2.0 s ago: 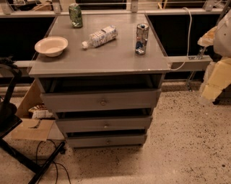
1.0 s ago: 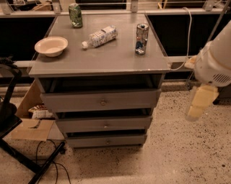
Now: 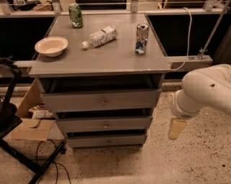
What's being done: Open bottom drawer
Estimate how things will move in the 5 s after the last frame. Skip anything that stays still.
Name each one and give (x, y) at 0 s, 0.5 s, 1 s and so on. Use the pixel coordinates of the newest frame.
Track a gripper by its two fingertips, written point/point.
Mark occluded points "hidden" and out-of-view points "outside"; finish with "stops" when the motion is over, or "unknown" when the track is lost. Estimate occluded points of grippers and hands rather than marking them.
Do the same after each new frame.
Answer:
robot gripper: (170, 95)/(172, 139) (168, 101)/(169, 143) (168, 101)/(169, 142) (155, 116)/(157, 153) (147, 127)/(150, 160) (142, 131)/(145, 162) (138, 133)/(140, 164) (132, 135)/(135, 162) (129, 133)/(132, 160) (127, 130)/(130, 156) (128, 128)/(130, 154)

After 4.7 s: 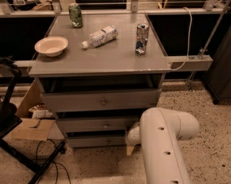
gray wooden drawer: (106, 129) (106, 132) (106, 135) (107, 137) (107, 137) (107, 138) (107, 138) (107, 138) (107, 139) stops
robot gripper: (126, 128)/(129, 155) (129, 128)/(131, 154) (131, 129)/(133, 152) (133, 128)/(135, 151) (134, 128)/(136, 151) (134, 128)/(137, 151) (134, 128)/(137, 152) (135, 128)/(137, 152) (135, 128)/(138, 153) (135, 129)/(137, 155) (135, 130)/(137, 160)

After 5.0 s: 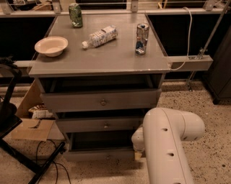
gray wooden drawer: (106, 141) (106, 141) (106, 141) (107, 143) (107, 145) (107, 146) (107, 148) (107, 150) (107, 153) (108, 156) (108, 156)
robot gripper: (135, 130)/(137, 160) (136, 134)/(137, 163) (136, 138)/(136, 167) (136, 144)/(136, 172) (138, 151)/(138, 171) (138, 155)/(139, 169) (139, 158)/(140, 170) (140, 161)/(142, 172) (144, 163)/(146, 179) (147, 165)/(149, 183) outside

